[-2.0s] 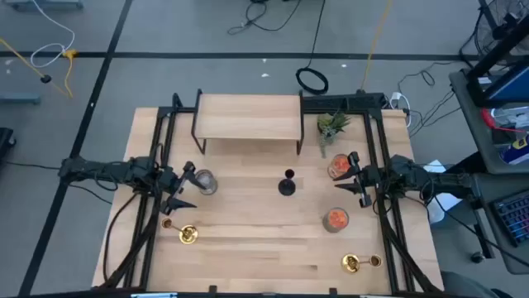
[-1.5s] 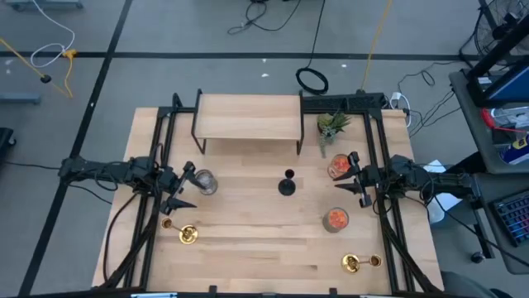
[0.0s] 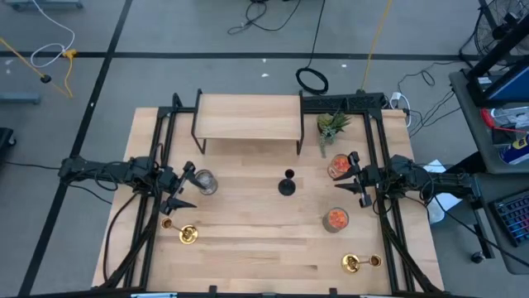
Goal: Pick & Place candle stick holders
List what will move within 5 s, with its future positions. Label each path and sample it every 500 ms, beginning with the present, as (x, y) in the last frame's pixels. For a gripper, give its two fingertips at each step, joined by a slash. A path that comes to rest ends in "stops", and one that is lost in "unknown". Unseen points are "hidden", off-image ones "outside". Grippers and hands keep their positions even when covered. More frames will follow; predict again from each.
robot's left gripper: (206, 190)/(196, 207) (206, 190)/(196, 207) (206, 190)/(196, 207) (206, 190)/(196, 207) (206, 190)/(196, 207) (205, 189)/(196, 207) (204, 187)/(196, 205) (206, 174)/(203, 193) stops
robot's right gripper: (333, 188)/(332, 183) (333, 187)/(332, 183) (333, 188)/(332, 183) (333, 188)/(332, 183) (333, 188)/(332, 183) (333, 188)/(332, 183) (333, 188)/(332, 183) (333, 188)/(332, 183) (333, 186)/(332, 181) (333, 185)/(332, 181) (340, 173)/(339, 168)

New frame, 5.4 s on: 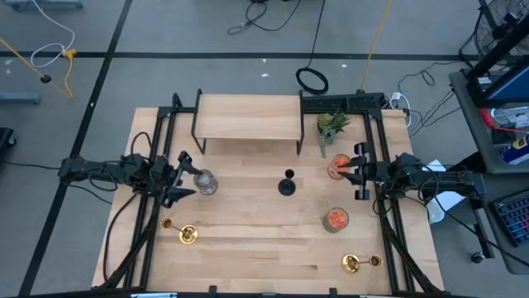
clear glass candle jar: (206, 182) (206, 182) (206, 182) (206, 182) (206, 181) (214, 159) (221, 137) (216, 113) (210, 102) stops
robot's left gripper: (203, 175)/(196, 193) (209, 169)/(205, 187) (206, 167)/(207, 183) (202, 183)/(202, 191) (202, 185)/(202, 187) (218, 188)/(218, 188) (218, 155)/(218, 155) (218, 120)/(218, 120) (211, 105)/(211, 105) (213, 102)/(214, 103) (212, 99)/(214, 104)

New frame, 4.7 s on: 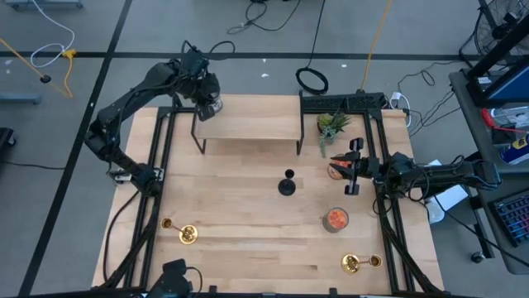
orange glass candle jar: (340, 167) (340, 167) (340, 167) (340, 167) (340, 167) (339, 168) (338, 169) (337, 170) (321, 179) (300, 178) (269, 138)
robot's left gripper: (213, 102)/(214, 103) (210, 96)/(212, 103) (210, 96)/(212, 104) (210, 129)/(209, 136) (220, 153)/(220, 160) (222, 157)/(221, 164) (222, 161)/(220, 167) stops
robot's right gripper: (328, 167)/(329, 162) (329, 166)/(330, 161) (324, 166)/(325, 156) (310, 166)/(311, 156) (325, 172)/(327, 164) (331, 171)/(334, 163) (334, 171)/(336, 166) (332, 174)/(332, 174) (322, 184)/(322, 184) (307, 187)/(307, 187) (269, 148)/(269, 148)

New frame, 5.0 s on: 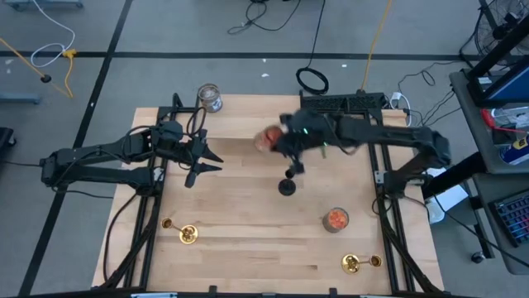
orange glass candle jar: (269, 138) (265, 126) (261, 113) (258, 104) (259, 105) (260, 106) (260, 106) (255, 103) (250, 103) stops
robot's right gripper: (269, 148)/(269, 148) (251, 113)/(251, 113) (251, 109)/(251, 109) (253, 108)/(253, 108) (252, 107)/(252, 104) (250, 111)/(251, 104) (261, 118)/(266, 107) (260, 115)/(265, 105) (258, 110)/(263, 100) (256, 104)/(262, 95) (261, 115)/(265, 104)

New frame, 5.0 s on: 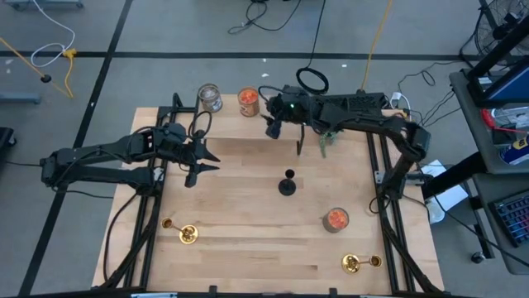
gray jar with orange candle: (336, 220) (336, 220) (336, 220) (336, 220) (336, 220) (331, 215) (327, 209) (328, 208) (328, 205) (312, 205) (312, 185)
robot's left gripper: (220, 161)/(218, 168) (220, 161)/(219, 168) (220, 161)/(218, 168) (219, 151)/(219, 158) stops
robot's right gripper: (261, 115)/(265, 104) (298, 183)/(299, 170) (322, 206)/(327, 195) (347, 218)/(356, 210) (346, 210)/(349, 207) (340, 202)/(340, 202) (333, 198)/(334, 196) (335, 198)/(338, 194) (335, 194)/(335, 194) (317, 195)/(317, 195) (320, 173)/(320, 173)

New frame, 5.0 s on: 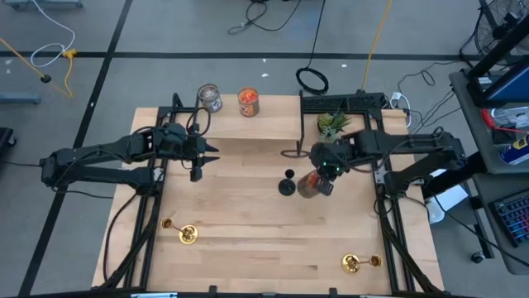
gray jar with orange candle: (312, 185) (298, 143) (284, 104) (286, 104) stops
robot's right gripper: (320, 173)/(320, 173) (306, 131)/(306, 130) (288, 95)/(288, 95) (292, 93)/(292, 93) (295, 90)/(296, 89) (290, 88)/(292, 85) (276, 110)/(277, 106) (281, 159)/(282, 154) (294, 177)/(294, 172) (296, 178)/(297, 173) (288, 180)/(290, 172)

